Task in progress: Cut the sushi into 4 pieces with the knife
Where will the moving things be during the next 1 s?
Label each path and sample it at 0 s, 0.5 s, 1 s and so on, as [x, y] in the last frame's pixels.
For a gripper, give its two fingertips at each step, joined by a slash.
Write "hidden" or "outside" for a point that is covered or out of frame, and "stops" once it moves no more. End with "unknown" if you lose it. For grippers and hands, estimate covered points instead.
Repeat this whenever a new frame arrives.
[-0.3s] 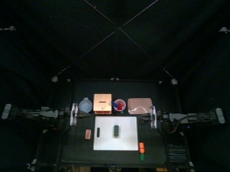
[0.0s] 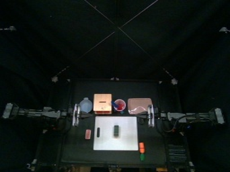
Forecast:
right gripper: [135, 115]/[135, 116] [128, 110]/[130, 112] [115, 107]/[118, 110]

